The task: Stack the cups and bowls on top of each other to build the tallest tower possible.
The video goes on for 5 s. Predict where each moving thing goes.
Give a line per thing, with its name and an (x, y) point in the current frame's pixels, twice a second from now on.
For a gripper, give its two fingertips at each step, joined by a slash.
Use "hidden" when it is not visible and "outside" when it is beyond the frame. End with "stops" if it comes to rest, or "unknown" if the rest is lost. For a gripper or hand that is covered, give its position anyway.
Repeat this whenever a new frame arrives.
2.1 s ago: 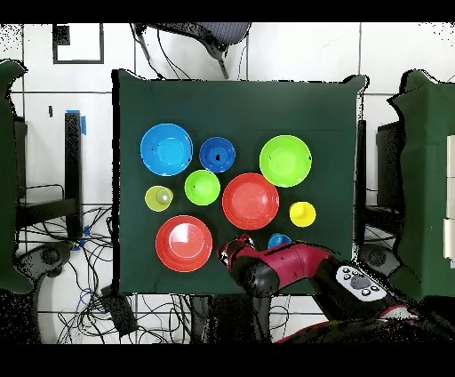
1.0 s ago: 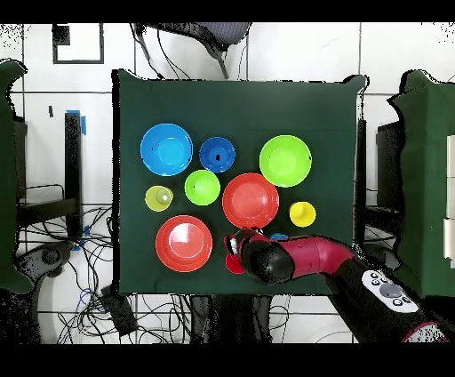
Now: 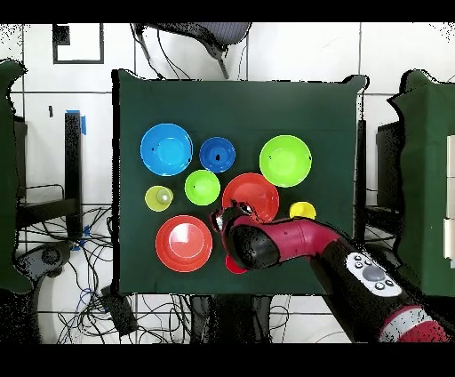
gripper: (216, 205)/(228, 200) (209, 183)/(223, 178) (207, 159)/(220, 156) (204, 148)/(217, 145) (203, 148)/(216, 145) (196, 145)/(209, 143) (196, 136)/(209, 134) (195, 126)/(208, 124) (187, 134)/(200, 132) (175, 155)/(187, 152) (168, 162)/(180, 159)

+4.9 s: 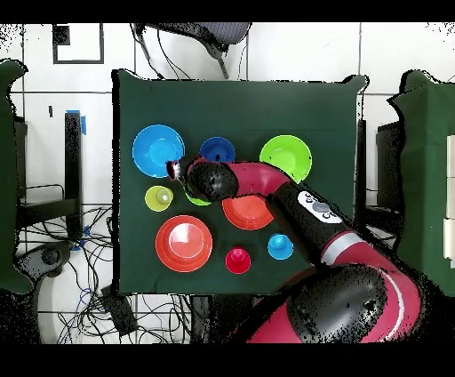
large light blue bowl: (159, 151) (159, 151) (162, 159) (163, 162) (161, 166) (155, 171) (157, 169) (173, 162) (201, 151) (201, 151) (199, 167)
gripper: (169, 161)/(181, 158) (166, 170)/(178, 166) (167, 175)/(179, 172) (169, 177)/(181, 173) (174, 176)/(183, 173) (177, 172)/(178, 172) (178, 171)/(179, 171) (198, 164)/(198, 164) (229, 154)/(229, 154) (227, 151)/(227, 151) (223, 166)/(223, 166)

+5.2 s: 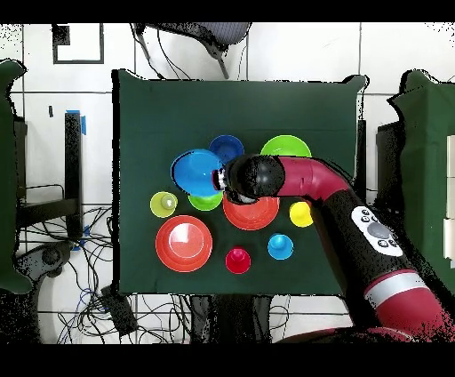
large light blue bowl: (198, 173) (214, 210) (220, 213) (218, 204) (219, 193) (226, 183) (230, 172) (226, 160) (222, 152) (219, 151) (216, 164)
gripper: (224, 178)/(224, 178) (240, 213)/(240, 213) (247, 220)/(247, 220) (242, 210)/(242, 210) (244, 202)/(244, 202) (250, 194)/(250, 194) (252, 183)/(252, 183) (248, 163)/(248, 163) (245, 152)/(245, 152) (241, 154)/(241, 154) (236, 177)/(236, 177)

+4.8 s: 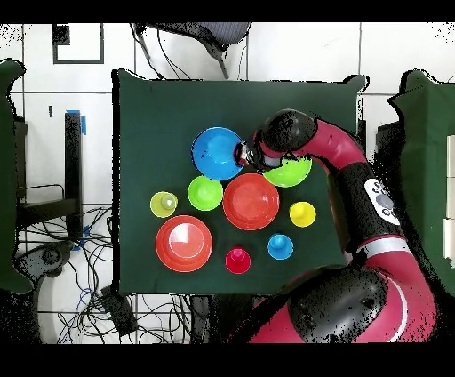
large light blue bowl: (218, 154) (212, 179) (207, 190) (205, 193) (206, 192) (211, 183) (214, 170) (215, 163) (212, 158) (208, 158) (208, 161)
small dark blue bowl: hidden (219, 164) (216, 167) (215, 167) (219, 166) (225, 160) (231, 149) (234, 144) stops
small green bowl: (205, 193) (199, 212) (194, 228) (193, 232) stops
large red bowl: (184, 243) (179, 254) (173, 268) (171, 272) stops
large red bowl: (251, 201) (253, 203) (255, 205) (256, 206) (257, 203) (259, 195) (262, 201) stops
large green bowl: (286, 161) (286, 161) (286, 161) (286, 161) (288, 157) (291, 152) stops
gripper: (239, 164)/(239, 164) (233, 188)/(233, 188) (227, 195)/(227, 195) (226, 196)/(226, 196) (228, 192)/(228, 192) (231, 179)/(231, 179) (236, 165)/(236, 165) (238, 162)/(238, 162) (236, 159)/(236, 159) (231, 160)/(231, 160) (232, 163)/(232, 163)

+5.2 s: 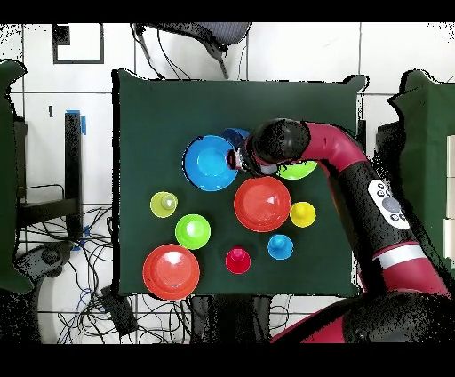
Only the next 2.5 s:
large light blue bowl: (210, 163) (218, 169) (226, 168) (234, 161) (240, 145) (241, 133)
small dark blue bowl: (236, 143) (236, 143) (237, 143) (237, 144) (244, 123) hidden
gripper: (234, 163)/(234, 163) (240, 165)/(240, 165) (249, 164)/(249, 164) (258, 155)/(258, 155) (264, 137)/(264, 137) (268, 121)/(268, 121)

